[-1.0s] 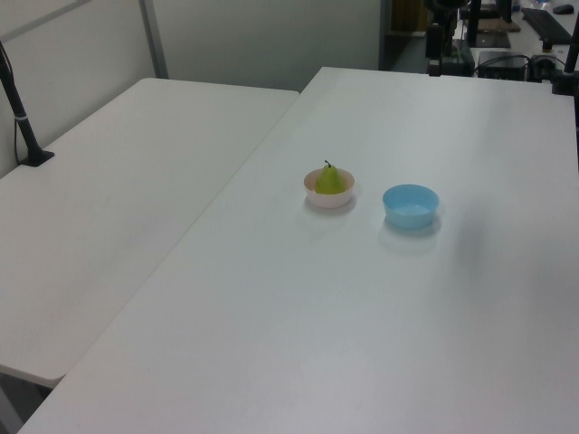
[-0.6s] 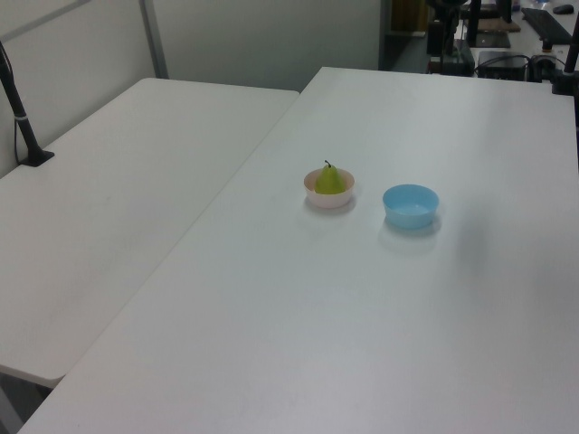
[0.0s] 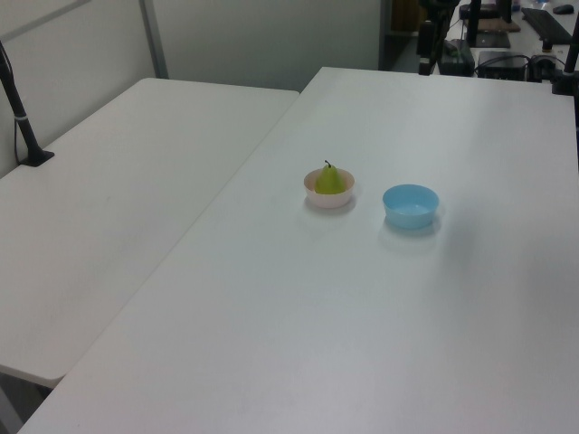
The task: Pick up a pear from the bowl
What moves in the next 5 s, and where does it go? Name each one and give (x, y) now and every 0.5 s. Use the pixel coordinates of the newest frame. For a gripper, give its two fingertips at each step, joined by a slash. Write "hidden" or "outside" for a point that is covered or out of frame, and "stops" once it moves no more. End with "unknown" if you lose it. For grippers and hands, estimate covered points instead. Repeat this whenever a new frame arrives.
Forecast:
green pear: (329, 183) (329, 183) (329, 183) (329, 183) (329, 183) (329, 183) (329, 182) (329, 180) (328, 171) (329, 158) (344, 140)
black robot gripper: (424, 74)/(437, 55) (397, 86)/(411, 69) (365, 119)/(380, 101) (346, 149)/(359, 130) (332, 172)/(345, 152) (327, 184)/(339, 165) (325, 189)/(334, 174) (325, 186)/(332, 175) (324, 175)/(330, 164) (325, 162)/(333, 151) (339, 144)/(347, 133)

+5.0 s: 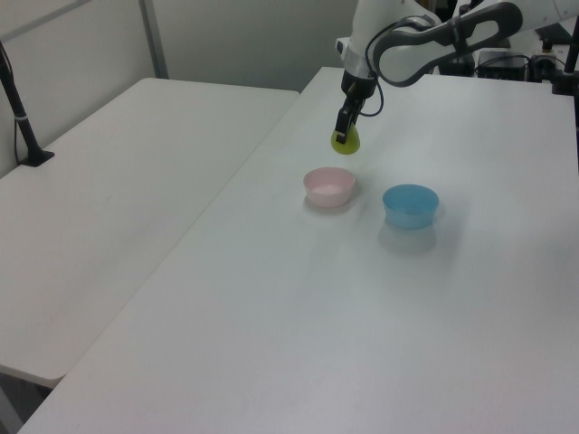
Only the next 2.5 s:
black robot gripper: (340, 142)/(348, 131) (342, 148)/(349, 137) (339, 145)/(351, 129) (343, 125)/(357, 106) (365, 105)/(380, 84) (382, 94)/(398, 73)

